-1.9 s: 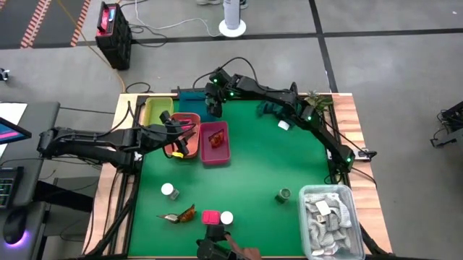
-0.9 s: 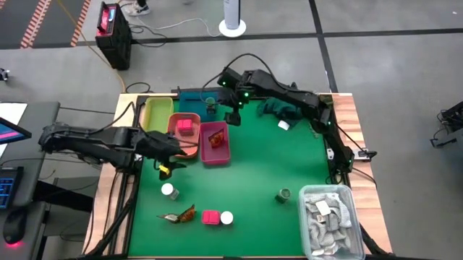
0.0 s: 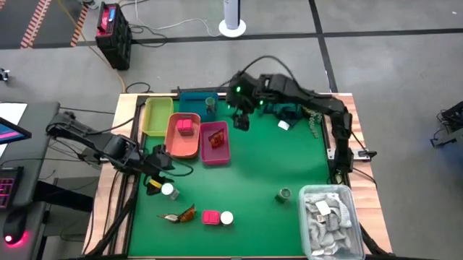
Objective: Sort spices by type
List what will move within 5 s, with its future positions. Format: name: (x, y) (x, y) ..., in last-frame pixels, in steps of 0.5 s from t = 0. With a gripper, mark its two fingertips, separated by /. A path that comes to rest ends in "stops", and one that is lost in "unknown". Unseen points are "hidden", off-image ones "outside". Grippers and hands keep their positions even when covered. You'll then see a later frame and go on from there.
robot's left gripper: (175, 171)/(174, 182) (177, 177)/(175, 188) (178, 182)/(176, 193) (179, 181)/(175, 197) (173, 183)/(167, 201) (172, 184)/(165, 198) (170, 183)/(165, 192) (176, 162)/(173, 172) (175, 131)/(175, 142) (158, 99)/(161, 109) (159, 99)/(162, 108)
robot's right gripper: (231, 116)/(233, 101) (235, 126)/(240, 113) (230, 115)/(236, 102) (232, 116)/(237, 103) (232, 116)/(237, 102) (232, 116)/(237, 103) (232, 117)/(237, 103) (232, 117)/(238, 103) (233, 117)/(238, 103) (231, 116)/(237, 102) (228, 123)/(232, 108)

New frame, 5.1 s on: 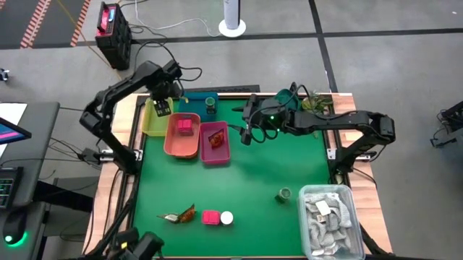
robot's left gripper: (159, 99)/(161, 108) (156, 103)/(159, 111) (156, 103)/(161, 109) (157, 98)/(165, 102) (158, 97)/(166, 100) (157, 97)/(166, 101) (160, 89)/(169, 95) (185, 102)/(190, 111) (197, 146)/(199, 159) (206, 187)/(204, 201) (212, 202)/(211, 216)
robot's right gripper: (228, 124)/(232, 109) (229, 129)/(232, 113) (228, 129)/(231, 114) (228, 129)/(231, 114) (227, 131)/(230, 115) (227, 131)/(230, 116) (227, 131)/(230, 115) (236, 129)/(240, 114) (252, 119)/(258, 106) stops

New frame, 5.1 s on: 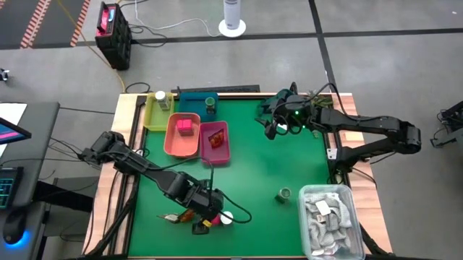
small pink box: (211, 217) hidden hidden hidden hidden hidden hidden hidden hidden (178, 145) (178, 146)
robot's left gripper: (213, 206)/(213, 220) (212, 210)/(210, 224) (214, 207)/(210, 225) (216, 205)/(215, 224) (213, 208)/(211, 227) (211, 211)/(210, 224) (209, 200)/(207, 212) (193, 147)/(193, 159) (178, 130)/(179, 141) (180, 138)/(180, 148) (180, 140)/(180, 152)

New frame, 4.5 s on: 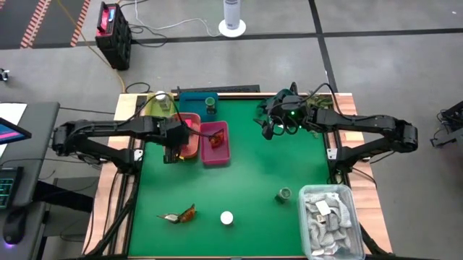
robot's left gripper: (180, 138)/(180, 148) (180, 140)/(180, 152) (186, 137)/(189, 149) (194, 189)/(196, 201) (187, 204)/(190, 218) (186, 205)/(186, 216) (185, 207)/(185, 207) (190, 175)/(190, 175) (189, 131)/(189, 131) (205, 134)/(205, 134) (216, 147)/(216, 147)

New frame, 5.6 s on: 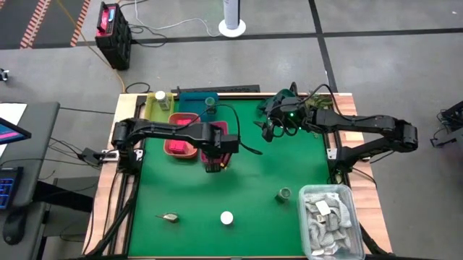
spice packet with pale label: (169, 217) (169, 217) (169, 217) (169, 217) (169, 217) hidden hidden hidden (203, 160) (206, 141) (209, 118)
robot's left gripper: (215, 152)/(215, 152) (214, 153)/(215, 158) (216, 154)/(215, 161) (214, 148)/(214, 160) (198, 189)/(195, 202) (176, 211)/(175, 225) (160, 206)/(159, 216) (165, 204)/(165, 205) (190, 162)/(190, 162) (203, 118)/(203, 118) (203, 111)/(203, 111)

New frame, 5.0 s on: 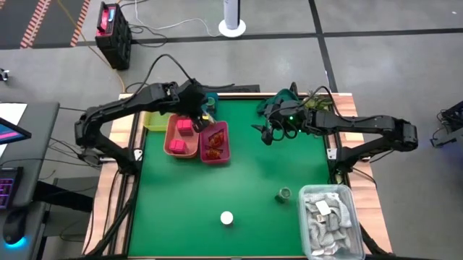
spice packet with pale label: (209, 118) (209, 128) (209, 134) (209, 136) (210, 136) hidden (210, 136) stops
white-capped spice jar: (226, 219) (226, 219) (226, 219) (226, 219) (226, 219) (226, 219) (226, 219) (226, 219) (226, 215) (226, 208) (226, 202)
robot's left gripper: (203, 110)/(203, 110) (205, 117)/(205, 117) (203, 127)/(203, 127) (204, 127)/(206, 130) (209, 119)/(211, 126) (218, 173)/(216, 181) (228, 199)/(225, 212) (232, 209)/(225, 225) (233, 211)/(226, 227) (232, 214)/(227, 224) (230, 191)/(227, 202)

